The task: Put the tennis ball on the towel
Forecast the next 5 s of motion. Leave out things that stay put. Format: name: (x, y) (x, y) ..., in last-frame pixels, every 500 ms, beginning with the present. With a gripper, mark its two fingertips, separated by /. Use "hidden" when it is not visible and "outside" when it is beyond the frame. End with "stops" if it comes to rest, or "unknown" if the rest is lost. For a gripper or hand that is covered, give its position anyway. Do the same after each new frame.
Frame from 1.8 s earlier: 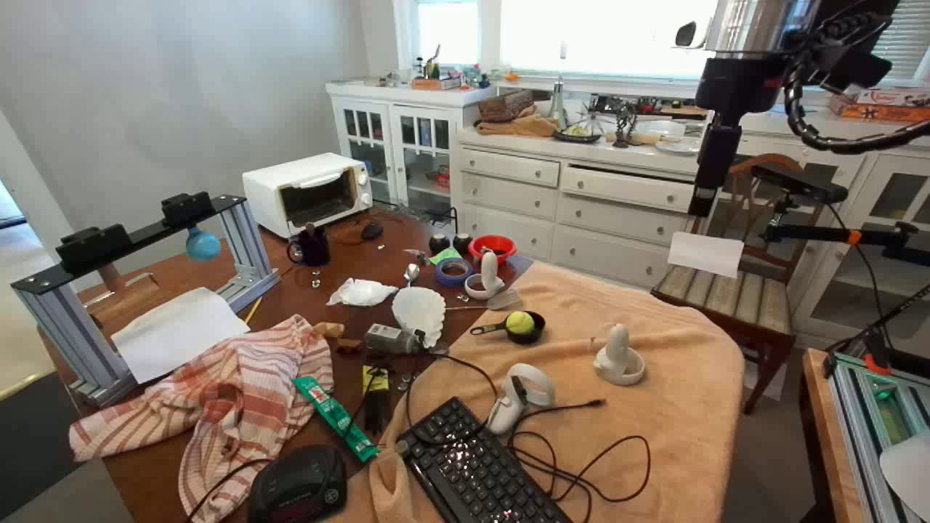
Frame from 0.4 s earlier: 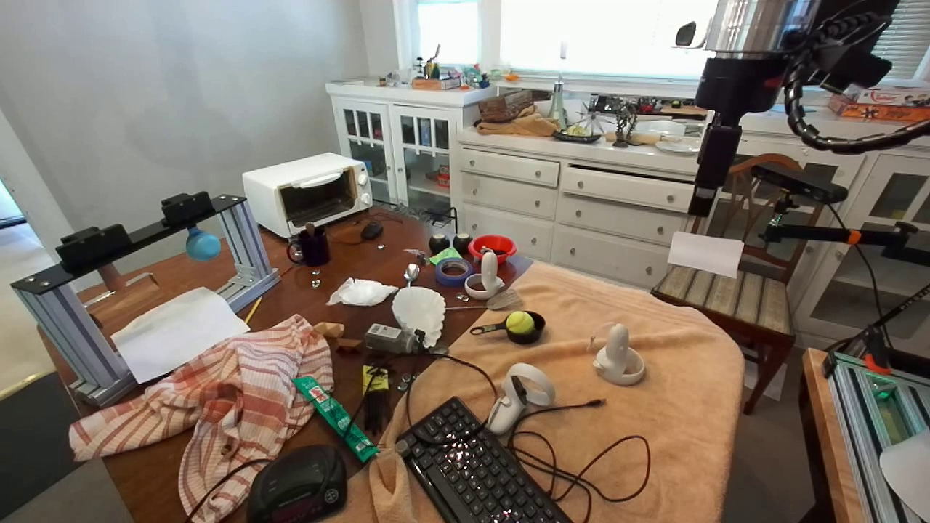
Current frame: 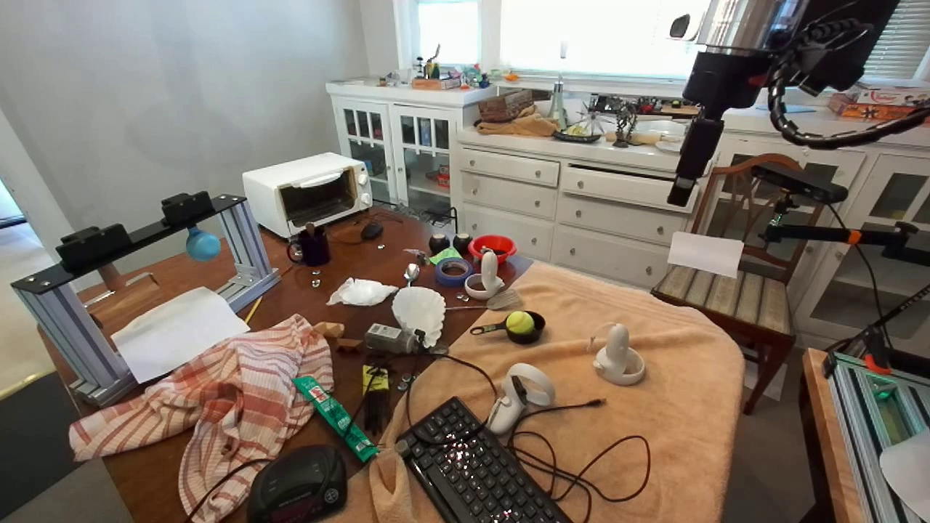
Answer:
gripper: (683, 183)/(677, 204) (658, 183)/(648, 198) (654, 188)/(644, 199) (648, 181)/(641, 198) (624, 173)/(617, 192) (598, 172)/(594, 191) (594, 173)/(591, 192) (552, 196)/(558, 208) (527, 230)/(537, 238) (529, 241)/(539, 247) (533, 287)/(541, 287)

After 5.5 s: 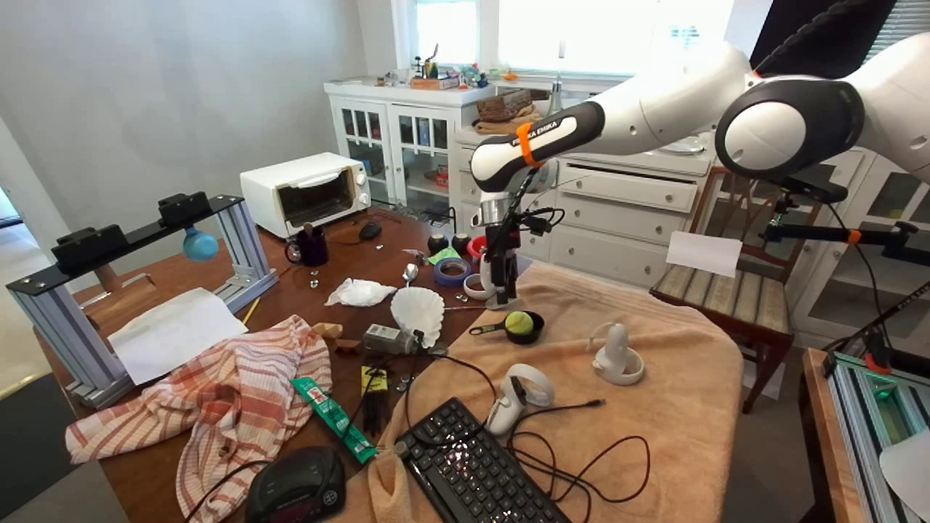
gripper: (513, 299)/(505, 304) (516, 308)/(501, 318) (523, 312)/(508, 324) (529, 311)/(510, 327) (535, 307)/(515, 322) (542, 308)/(522, 323) (530, 309)/(510, 324) (527, 314)/(507, 328) (529, 320)/(508, 335) (527, 325)/(512, 336) (523, 327)/(510, 337)

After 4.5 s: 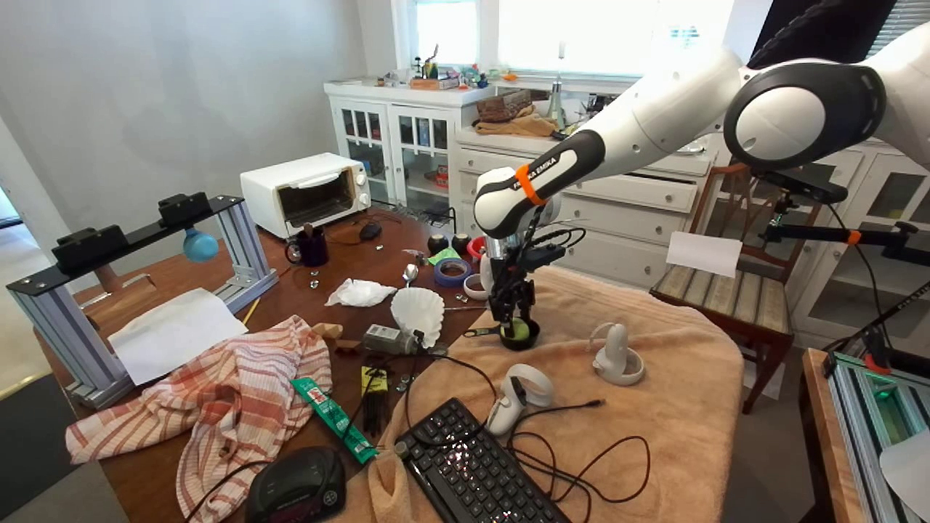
yellow-green tennis ball: (514, 330) (508, 332) (500, 334) (509, 327) (517, 320) (515, 309) (519, 302) (536, 304) (562, 311) (584, 322) (586, 333)
gripper: (527, 326)/(512, 336) (523, 328)/(509, 337) (511, 329)/(497, 339) (514, 327)/(499, 337) (528, 312)/(513, 325) (524, 297)/(509, 313) (525, 298)/(506, 313) (553, 299)/(531, 311) (574, 308)/(553, 318) (595, 319)/(578, 332) (590, 319)/(570, 344)

